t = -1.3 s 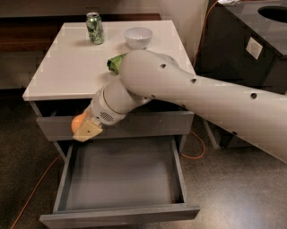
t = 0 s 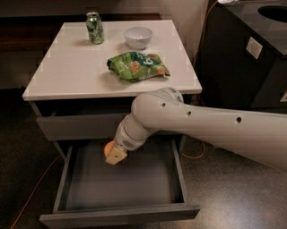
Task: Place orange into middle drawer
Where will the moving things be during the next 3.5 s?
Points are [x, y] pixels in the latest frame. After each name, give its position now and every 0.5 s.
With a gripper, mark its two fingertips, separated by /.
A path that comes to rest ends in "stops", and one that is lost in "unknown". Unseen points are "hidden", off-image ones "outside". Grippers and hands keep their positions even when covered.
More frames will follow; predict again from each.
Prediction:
orange: [112, 149] [125, 161] [132, 168] [137, 173] [138, 175] [137, 177] stops
robot gripper: [107, 162]/[113, 143] [121, 173]/[126, 154] [129, 180]/[132, 162] [134, 183]/[137, 167] [135, 185]/[137, 169] [134, 187]/[137, 171] [134, 188]/[137, 170] [133, 189]/[138, 170]

